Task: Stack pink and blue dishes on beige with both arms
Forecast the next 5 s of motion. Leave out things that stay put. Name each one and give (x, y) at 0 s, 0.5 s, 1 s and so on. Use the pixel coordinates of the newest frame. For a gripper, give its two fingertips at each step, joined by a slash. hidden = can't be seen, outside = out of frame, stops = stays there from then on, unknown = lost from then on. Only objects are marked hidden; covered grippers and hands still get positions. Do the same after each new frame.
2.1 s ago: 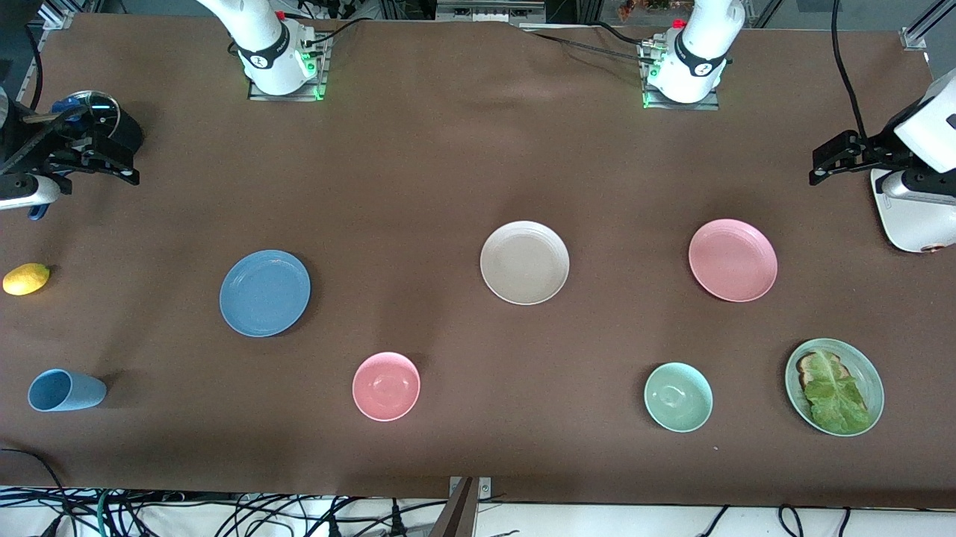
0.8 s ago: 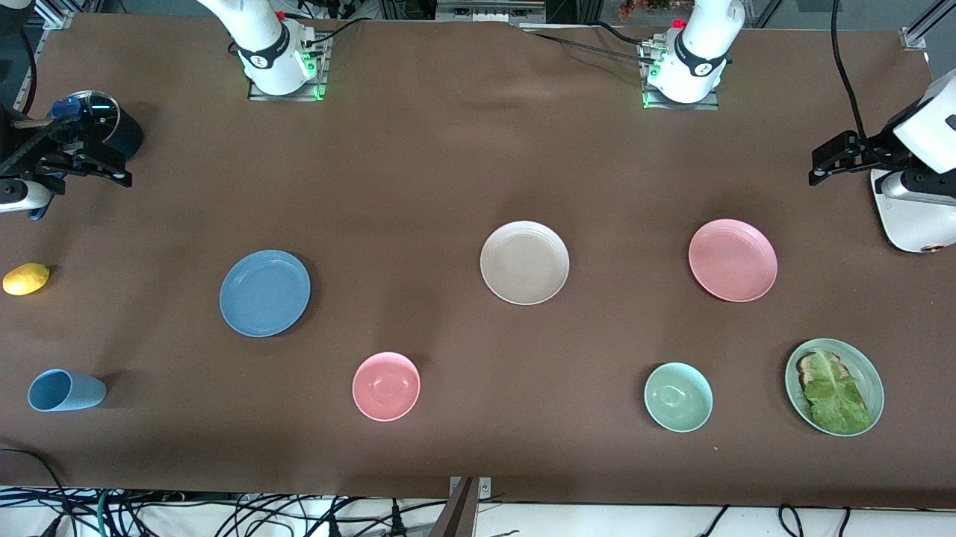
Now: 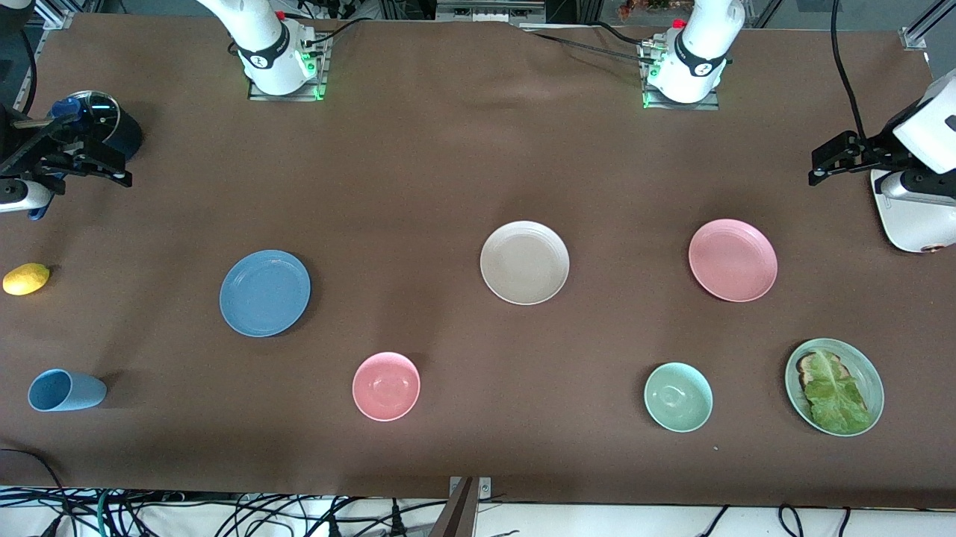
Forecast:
robot's left gripper: (813, 179)/(874, 187) (812, 180)/(874, 187) (812, 180)/(874, 187) (812, 180)/(874, 187) (812, 180)/(874, 187) (812, 180)/(874, 187) (814, 181)/(875, 188) (807, 215)/(861, 219) (792, 240)/(838, 241) (785, 251)/(826, 251) (757, 250)/(795, 250)

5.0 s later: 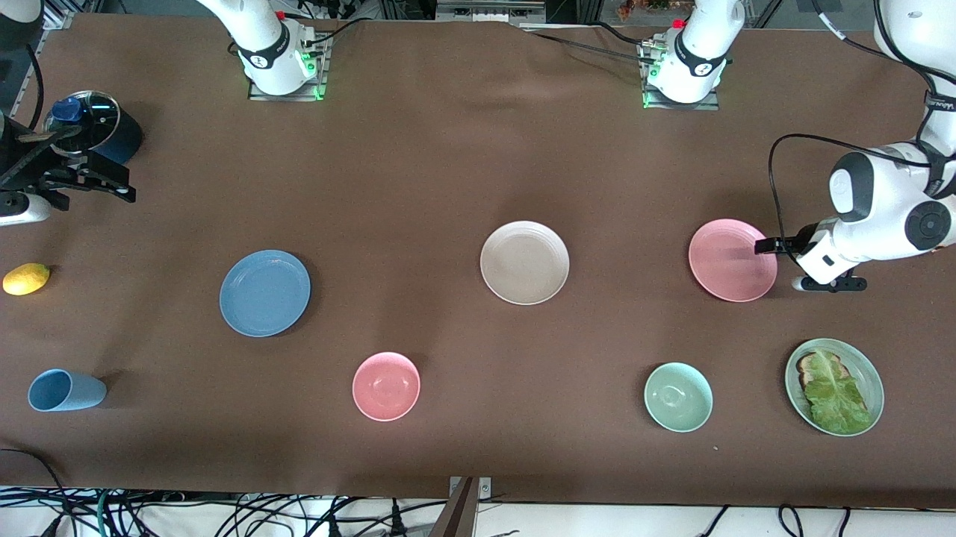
pink plate: (732, 260) (732, 260) (723, 244) (710, 246) (648, 251) (597, 253) (560, 255) (523, 256) stops
blue plate: (264, 292) (264, 292) (264, 292) (264, 292) (264, 292) (263, 292) (262, 291) (260, 291) (256, 290) (253, 292) (315, 277)
robot's left gripper: (758, 250)/(796, 250) (752, 242)/(785, 242) (761, 244)/(767, 245) (762, 244)/(764, 245) (698, 244)/(701, 244) (597, 229)/(599, 229) (561, 242)/(563, 242) (558, 247)/(562, 247) (556, 256)/(587, 252) (612, 271)/(653, 264) (709, 268)/(752, 266)
robot's right gripper: (71, 205)/(132, 198) (119, 248)/(173, 241) (168, 296)/(214, 290) (196, 294)/(237, 289) (186, 285)/(225, 281) (192, 287)/(229, 284) (204, 288)/(228, 286) (214, 288)/(223, 288) (211, 290)/(213, 290) (191, 298)/(193, 298) (257, 280)/(259, 280)

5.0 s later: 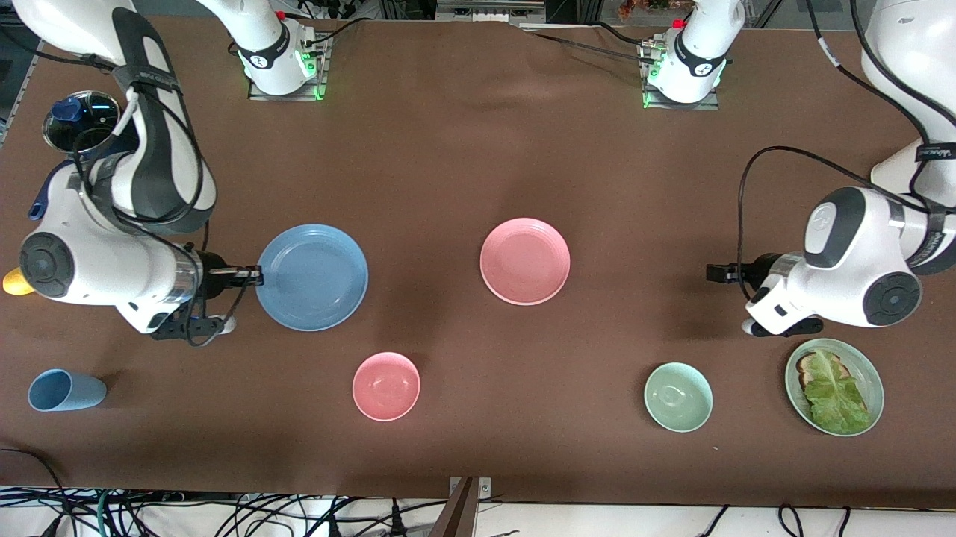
blue plate: (312, 277) (417, 262) (477, 254) (514, 251) (518, 253) (521, 258) stops
robot's left gripper: (707, 269)/(750, 266) (767, 262)/(815, 259) (794, 222)/(853, 218) (810, 194)/(871, 188) stops
robot's right gripper: (254, 281)/(257, 281) (363, 256)/(365, 256) (435, 236)/(437, 237) (471, 233)/(472, 233) (477, 234)/(479, 235) (480, 238)/(481, 239) (481, 240)/(482, 241) (469, 238)/(487, 246) (384, 244)/(427, 258) (282, 267)/(332, 277) (221, 251)/(274, 259)

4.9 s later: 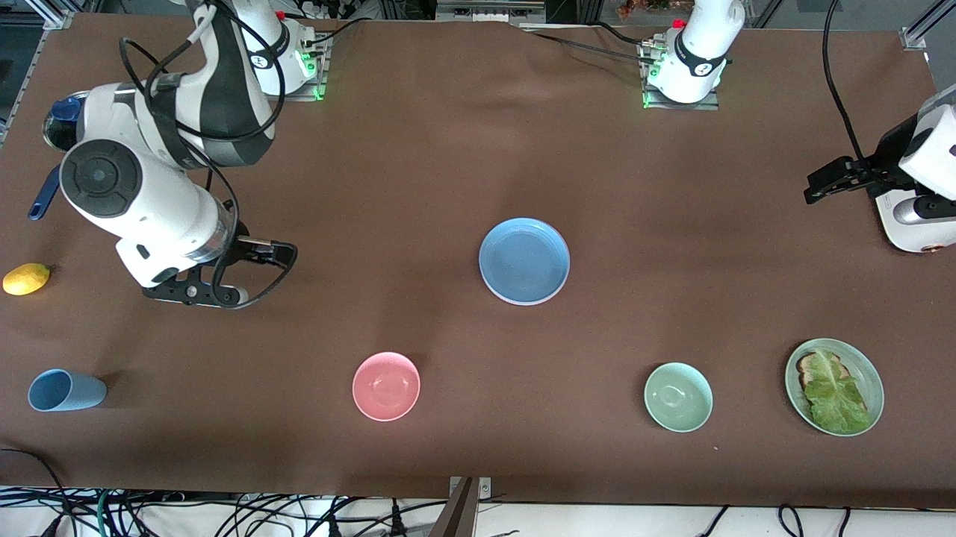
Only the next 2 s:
robot's right gripper: (228, 256)/(280, 263) (153, 231)/(205, 236) (157, 220)/(211, 223) (147, 209)/(202, 211) (137, 204)/(193, 206)

